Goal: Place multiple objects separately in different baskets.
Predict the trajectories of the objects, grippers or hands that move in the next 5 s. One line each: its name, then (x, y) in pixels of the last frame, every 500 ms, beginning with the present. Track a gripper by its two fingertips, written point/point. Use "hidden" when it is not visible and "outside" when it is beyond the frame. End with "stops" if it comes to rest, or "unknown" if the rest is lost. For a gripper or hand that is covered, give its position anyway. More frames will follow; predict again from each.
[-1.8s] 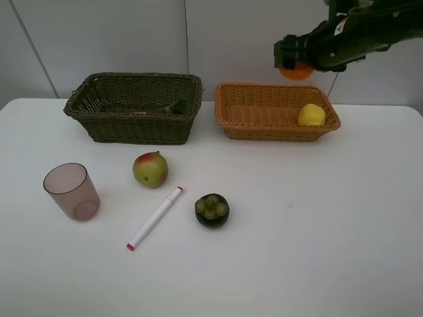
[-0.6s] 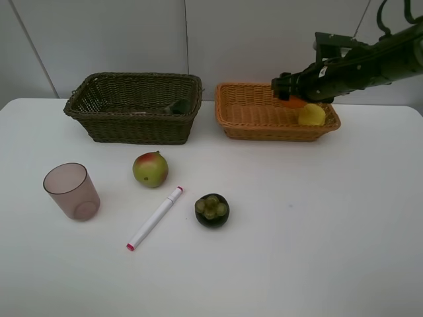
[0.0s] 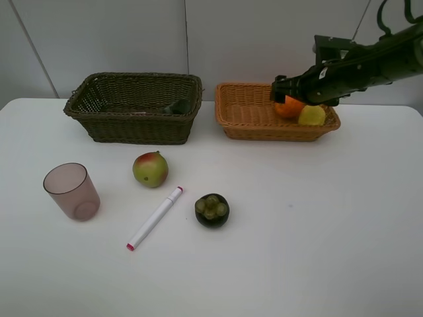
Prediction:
orange fruit: (289, 106) (262, 107) (262, 107) hidden hidden hidden hidden hidden hidden hidden hidden
right gripper: (279, 102)/(317, 104) (285, 103)/(324, 105) (257, 119)/(300, 115) (206, 166)/(252, 147) (186, 203)/(230, 177) (187, 223)/(228, 195) (187, 228)/(227, 199) (186, 226)/(227, 198) (185, 225)/(226, 197) (185, 227)/(226, 198) (189, 231)/(227, 203)

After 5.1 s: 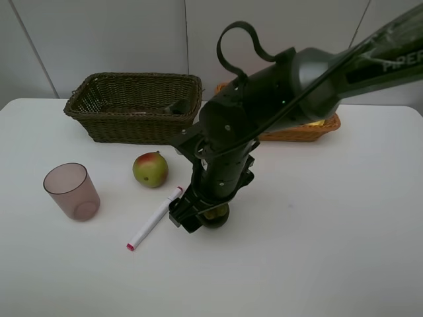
dark mangosteen: (212, 211) (212, 211) (208, 214) (209, 213) (220, 175) (234, 128) (259, 112) (287, 104) (302, 99) (294, 103) (283, 112)
right gripper: (190, 232)/(227, 205) (197, 226)/(223, 206) (198, 222)/(220, 205) (200, 220)/(221, 204) (211, 180)/(231, 167) (224, 130)/(245, 120) (250, 112)/(270, 106) (280, 102)/(298, 100) (295, 96)/(313, 96) (290, 95)/(313, 94) (283, 96)/(318, 93)

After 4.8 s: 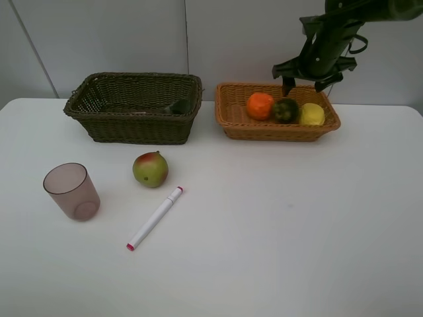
dark mangosteen: (285, 110) (280, 115) stops
right gripper: (286, 94)/(318, 92) (279, 97)/(318, 94) (270, 98)/(313, 93) (265, 102)/(309, 96) (302, 141)/(342, 138) (339, 181)/(375, 181) outside outside outside outside outside

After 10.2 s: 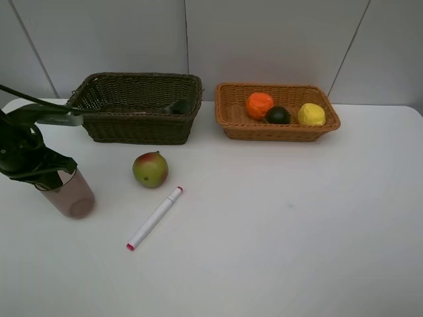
translucent pink cup: (65, 190) (68, 187) (65, 175) (62, 133) (67, 74) (85, 83) (96, 93) (98, 96) (99, 100) stops
left gripper: (56, 192)/(61, 187) (58, 189)/(63, 184) (55, 178)/(60, 173) (52, 137)/(58, 131) (57, 76)/(63, 72) (80, 86)/(85, 82) (91, 96)/(97, 92) (91, 98)/(101, 93) (88, 97)/(102, 92) (77, 82)/(99, 84) (81, 94)/(112, 92)

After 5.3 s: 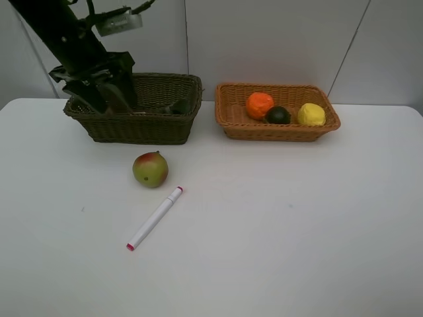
green-red mango: (151, 170) (151, 170) (152, 170) (153, 170) (154, 170) (152, 173) (145, 175) (148, 162) (182, 131) (216, 100) (233, 84)
left gripper: (102, 112)/(133, 107) (128, 119)/(165, 128) (132, 140)/(168, 149) (137, 160)/(171, 169) (137, 167)/(172, 177) (135, 173)/(170, 183) (128, 175)/(164, 187) (131, 162)/(167, 175) (169, 133)/(199, 143) (206, 104)/(232, 112) (225, 89)/(249, 95)

